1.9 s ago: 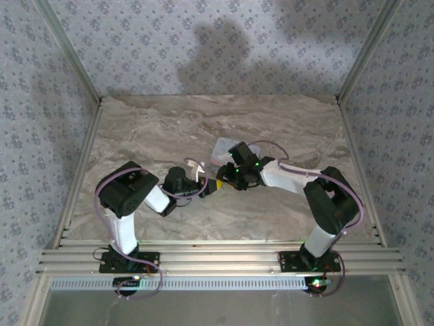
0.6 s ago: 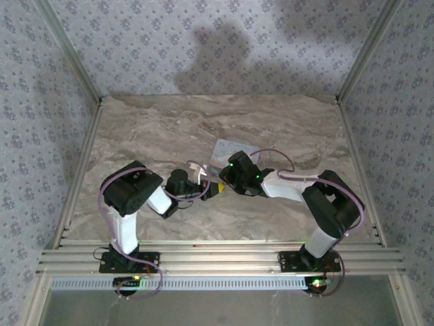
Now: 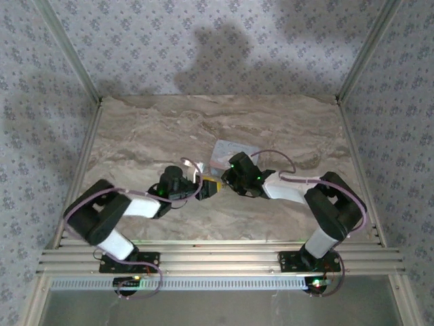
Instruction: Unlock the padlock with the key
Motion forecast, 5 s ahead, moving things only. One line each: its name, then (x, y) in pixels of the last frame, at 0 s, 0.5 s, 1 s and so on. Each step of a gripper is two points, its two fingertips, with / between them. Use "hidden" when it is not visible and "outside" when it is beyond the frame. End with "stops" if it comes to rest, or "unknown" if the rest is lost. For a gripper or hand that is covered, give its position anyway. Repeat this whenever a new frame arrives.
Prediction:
blue and pink tin box: (234, 160) (234, 159) (229, 155) (226, 153) (225, 154) (226, 154) (229, 157) stops
small teal padlock: (224, 181) (224, 181) (217, 176) (213, 173) (213, 173) (213, 173) (216, 178) stops
small metal key: (221, 187) (221, 187) (214, 181) (211, 178) (211, 178) (211, 179) (214, 184) stops
robot's left gripper: (214, 181)/(220, 184) (184, 174)/(200, 174) (205, 181)/(210, 180) (208, 178)/(211, 177) (209, 178)/(212, 177) (211, 177)/(211, 177) (214, 182)/(214, 182) stops
robot's right gripper: (225, 178)/(228, 180) (224, 176)/(227, 179) (214, 169)/(216, 172) (212, 170)/(215, 173) (211, 170)/(213, 173) (211, 171)/(214, 174) (215, 176)/(218, 179) (212, 173)/(220, 181) (218, 172)/(226, 180) (214, 175)/(222, 183) (212, 174)/(220, 182)

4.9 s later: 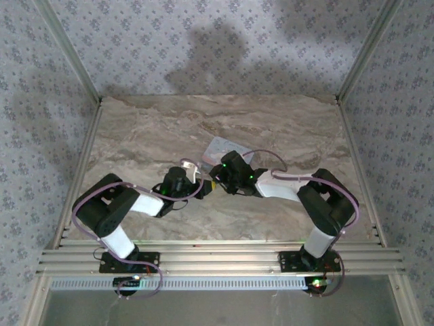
small teal padlock: (215, 180) (217, 182) (220, 182) (223, 182) hidden hidden hidden (224, 182) stops
robot's right gripper: (213, 175)/(220, 182) (211, 174)/(219, 182) (218, 177)/(228, 186) (222, 181)/(230, 187) (224, 187)/(225, 188) (224, 187)/(227, 189) (226, 180)/(229, 183) (225, 175)/(230, 181) (222, 176)/(228, 182) (219, 177)/(226, 184) (218, 178)/(225, 185)

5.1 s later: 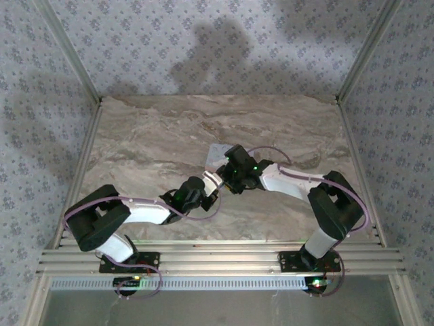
blue and pink tin box: (229, 161) (229, 161) (228, 162) (228, 162) (230, 162) (231, 162) (230, 161) (231, 164) (233, 171) (234, 167) (235, 164)
robot's left gripper: (217, 188)/(217, 188) (216, 187)/(216, 188) (215, 188)/(215, 188) (215, 189)/(216, 189) (216, 189)/(216, 189) (220, 184)/(220, 184) (221, 183)/(221, 183) (219, 181)/(224, 187) (209, 175)/(216, 179) (210, 169)/(217, 173) (206, 167)/(213, 171)
robot's right gripper: (217, 178)/(225, 186) (216, 179)/(225, 187) (215, 181)/(224, 188) (217, 183)/(225, 188) (217, 182)/(225, 188) (217, 179)/(224, 186) (222, 180)/(223, 182) (228, 187)/(229, 188) (244, 195)/(245, 196) (252, 190)/(254, 191) (252, 179)/(254, 179)

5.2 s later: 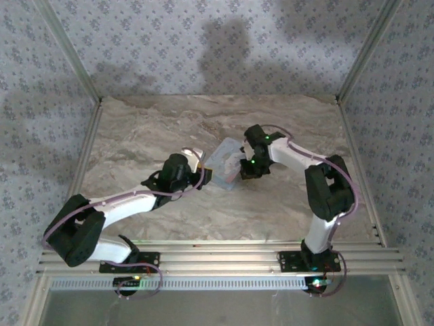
blue and pink tin box: (227, 164) (211, 169) (208, 165) stops
small teal padlock: hidden hidden hidden hidden hidden (230, 178) (230, 176) (233, 174) (241, 172) (253, 174) (263, 177)
small metal key: hidden hidden (227, 185) (228, 186) (229, 187) (230, 186) (229, 183) (232, 180) (240, 177) (252, 180) (263, 184)
robot's left gripper: (204, 167)/(211, 170) (187, 157)/(195, 157) (192, 158)/(200, 158) (194, 159)/(202, 159) (194, 159)/(202, 159) (195, 160)/(202, 160) (195, 160)/(202, 160) (191, 163)/(200, 163) (181, 159)/(195, 161) (172, 162)/(194, 164) (163, 156)/(186, 157)
robot's right gripper: (244, 179)/(246, 178) (229, 180)/(231, 180) (224, 175)/(225, 175) (225, 177)/(227, 178) (225, 177)/(227, 178) (227, 174)/(228, 175) (226, 172)/(227, 172) (228, 168)/(230, 169) (235, 167)/(237, 168) (258, 177)/(263, 178) (265, 158)/(279, 158)

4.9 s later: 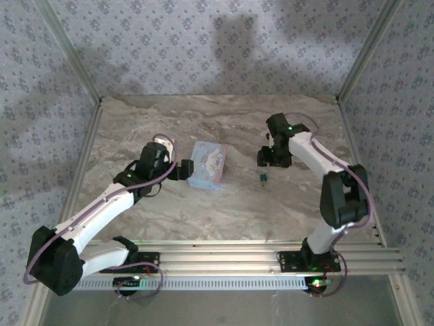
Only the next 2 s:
robot's left gripper: (166, 161)/(189, 163) (145, 152)/(170, 152) (138, 153)/(162, 155) (122, 161)/(146, 159) (122, 156)/(145, 154)
robot's right gripper: (262, 165)/(275, 165) (276, 161)/(302, 161) (286, 167)/(312, 167) (289, 160)/(313, 160) (292, 152)/(315, 153)

